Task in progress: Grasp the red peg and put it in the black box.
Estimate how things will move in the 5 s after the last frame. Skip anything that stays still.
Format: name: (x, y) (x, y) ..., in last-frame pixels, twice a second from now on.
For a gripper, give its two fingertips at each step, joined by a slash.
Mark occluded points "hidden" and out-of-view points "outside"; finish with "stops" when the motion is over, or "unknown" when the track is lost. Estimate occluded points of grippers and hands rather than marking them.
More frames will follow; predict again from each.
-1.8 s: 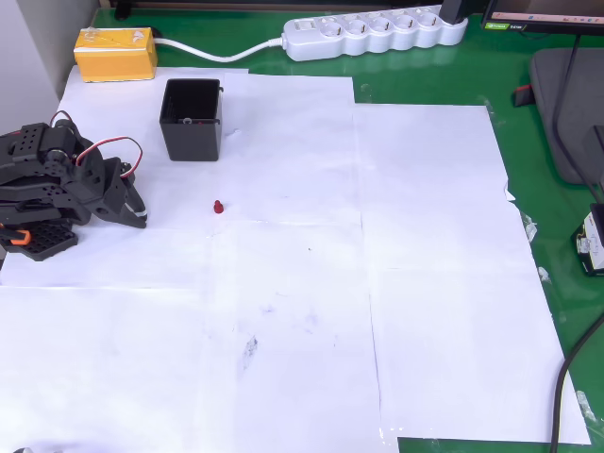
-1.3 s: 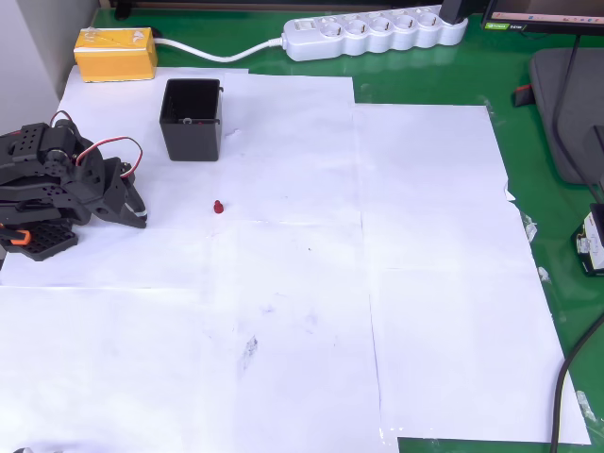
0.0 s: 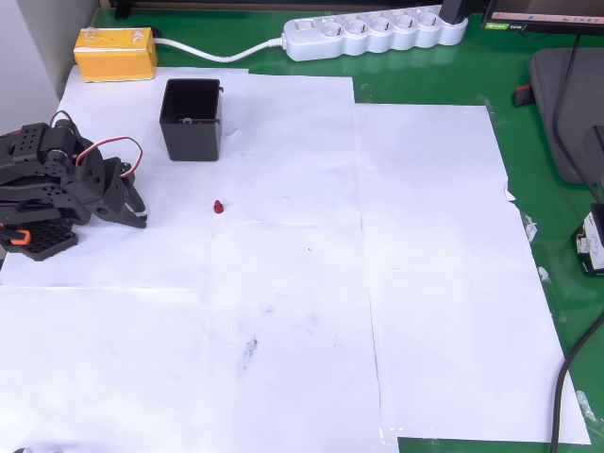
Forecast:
black robot gripper: (145, 226)/(146, 217) (157, 218)/(157, 209) (185, 208)/(184, 199) (202, 214)/(201, 205) (204, 219)/(202, 206) (205, 218)/(202, 197) (209, 218)/(204, 188) (212, 219)/(206, 186) (212, 222)/(207, 188) (215, 223)/(210, 188) (218, 223)/(214, 188)

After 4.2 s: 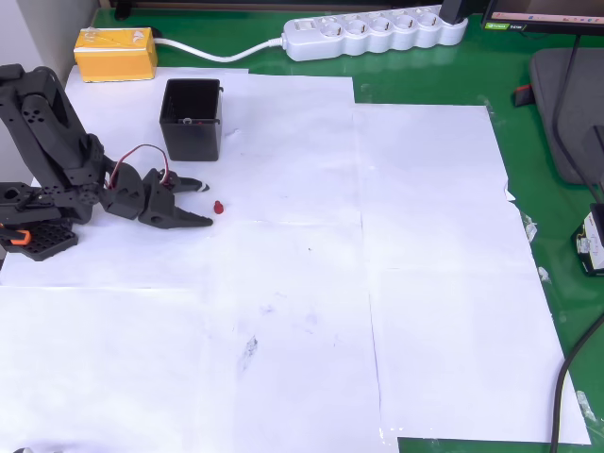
red peg: (218, 207) (218, 207) (218, 207) (218, 207) (218, 207) (218, 207) (218, 206) (218, 204) (220, 208) (222, 202) (209, 165)
black robot gripper: (212, 223)/(208, 189) (216, 223)/(212, 188) (220, 223)/(216, 188) (221, 219)/(217, 184) (225, 217)/(220, 183) (225, 217)/(222, 186) (225, 215)/(222, 190) (225, 213)/(222, 197) (226, 217)/(223, 203) (225, 211)/(226, 196) (211, 175)/(213, 159)

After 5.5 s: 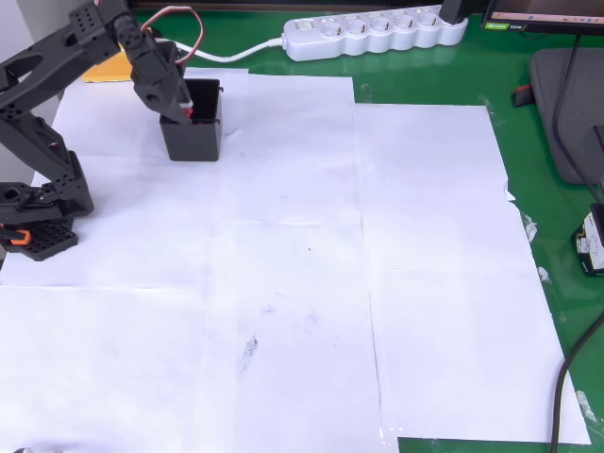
red peg: (187, 112) (190, 101) (188, 91) (191, 93) hidden hidden hidden hidden hidden hidden hidden
black robot gripper: (189, 123)/(191, 107) (188, 113)/(192, 97) (184, 103)/(190, 87) (187, 105)/(193, 85) (190, 99)/(194, 78) (196, 97)/(196, 83) (166, 185)/(166, 174) (150, 215)/(151, 207) (146, 220)/(147, 212) stops

